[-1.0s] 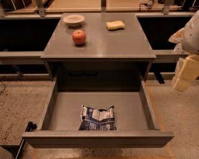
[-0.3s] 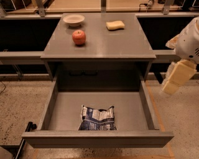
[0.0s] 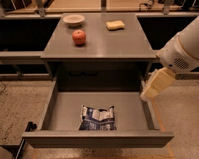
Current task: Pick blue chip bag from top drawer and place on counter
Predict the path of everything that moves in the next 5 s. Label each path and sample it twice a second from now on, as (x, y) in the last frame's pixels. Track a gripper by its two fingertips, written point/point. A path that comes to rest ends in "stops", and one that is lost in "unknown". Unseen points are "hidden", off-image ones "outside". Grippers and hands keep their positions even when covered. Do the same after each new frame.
robot gripper: (143, 100)/(143, 93) (128, 104)/(128, 97) (128, 105)/(128, 98) (113, 113)/(113, 107) (105, 118)/(105, 112) (100, 121)/(100, 114) (95, 122)/(95, 116) (92, 123)/(92, 117) (90, 125)/(90, 120) (93, 126)/(93, 121) (97, 125)/(97, 122)

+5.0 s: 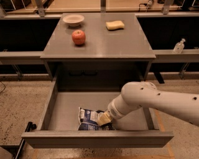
blue chip bag: (95, 122) (95, 122) (95, 121) (97, 112) (101, 98) (106, 78) (109, 66) (110, 59) (109, 51) (111, 43) (110, 34)
robot gripper: (97, 125)/(97, 122) (102, 120)/(102, 123) (104, 117)/(104, 121) (105, 106)/(106, 110) (109, 90)/(110, 94) (115, 70)/(116, 73) (119, 58)/(120, 61) (120, 51)/(121, 54) (118, 44)/(119, 47) (119, 34)/(120, 36) (119, 25)/(120, 27)

